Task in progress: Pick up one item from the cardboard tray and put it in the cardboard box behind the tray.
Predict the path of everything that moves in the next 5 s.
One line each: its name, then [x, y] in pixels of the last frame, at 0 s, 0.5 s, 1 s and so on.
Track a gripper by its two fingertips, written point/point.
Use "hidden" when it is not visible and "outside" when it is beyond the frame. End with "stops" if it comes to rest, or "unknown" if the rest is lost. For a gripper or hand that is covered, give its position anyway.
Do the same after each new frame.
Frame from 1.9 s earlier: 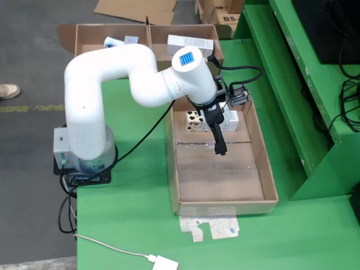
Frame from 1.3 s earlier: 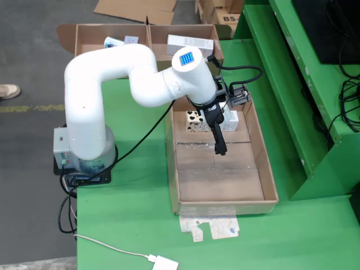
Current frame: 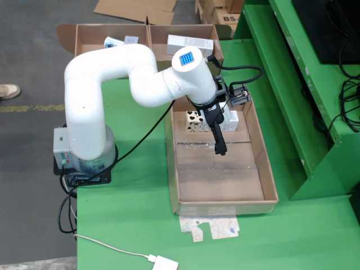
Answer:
black two-finger gripper: [222, 154]/[215, 120] [222, 154]/[215, 120] [222, 154]/[215, 120] [221, 154]/[215, 120] [220, 154]/[215, 119] [221, 148]/[216, 114] [223, 139]/[219, 105] [226, 130]/[222, 96] [230, 120]/[225, 87] [234, 110]/[227, 77] [238, 100]/[229, 68]

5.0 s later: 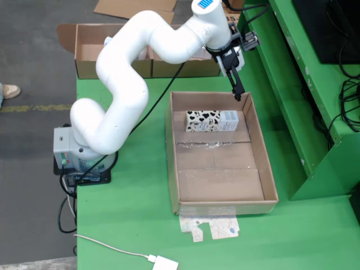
black two-finger gripper: [238, 100]/[229, 68] [237, 99]/[228, 68] [236, 101]/[227, 69] [233, 106]/[226, 73] [234, 109]/[226, 76] [235, 112]/[228, 79] [235, 114]/[228, 82] [232, 119]/[226, 87] [230, 124]/[224, 91] [229, 125]/[223, 93] [230, 127]/[224, 95]

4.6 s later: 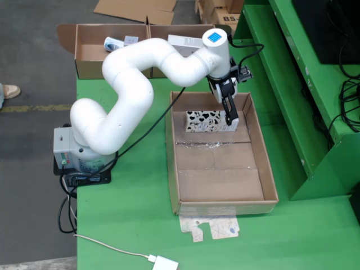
black two-finger gripper: [229, 125]/[223, 93] [230, 127]/[224, 96] [231, 130]/[224, 98] [230, 133]/[224, 102] [229, 137]/[223, 105] [229, 142]/[224, 109] [230, 144]/[224, 110] [229, 145]/[224, 111] [229, 145]/[224, 111] [227, 140]/[223, 113] [226, 139]/[223, 115]

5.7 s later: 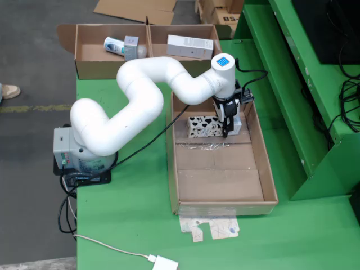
cow-print carton: [214, 126] [214, 127] [216, 124] [219, 119] [222, 113] [224, 106] [224, 100] [223, 98] [219, 93] [214, 85] [212, 78]
black two-finger gripper: [226, 137]/[223, 119] [225, 137]/[223, 119] [228, 134]/[225, 116] [231, 129]/[228, 110] [235, 123]/[231, 104] [238, 116]/[233, 97] [238, 110]/[233, 91] [238, 107]/[232, 88] [235, 102]/[228, 83] [230, 91]/[222, 74] [227, 81]/[217, 67]

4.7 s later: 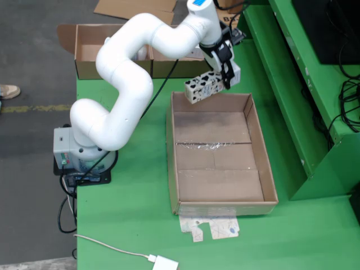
cow-print carton: [213, 83] [211, 74] [220, 20] [202, 7] [188, 4] [180, 3] [184, 13] [185, 21] [186, 23] [186, 25] [186, 29]
black two-finger gripper: [228, 88]/[219, 72] [227, 76]/[216, 63] [236, 7]/[221, 3] outside outside outside [196, 2]/[181, 3] [197, 7]/[181, 10] [197, 9]/[181, 12] [198, 11]/[181, 14] [198, 16]/[182, 19]

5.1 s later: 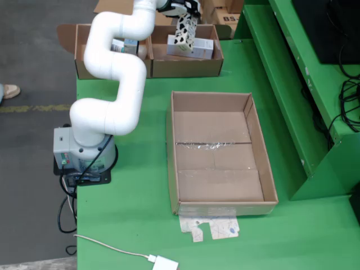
cow-print carton: [186, 30] [186, 34] [185, 39] [185, 42] [184, 42] [183, 43] [183, 43] [187, 43] [195, 43] [200, 43] [200, 43]
black two-finger gripper: [199, 17]/[182, 20] [198, 22]/[181, 24] [197, 27]/[180, 29] [196, 31]/[179, 32] [195, 31]/[178, 33] [195, 32]/[178, 33] [195, 32]/[178, 33] [197, 31]/[177, 34] [201, 30]/[172, 37] [204, 29]/[170, 38] [204, 29]/[170, 38]

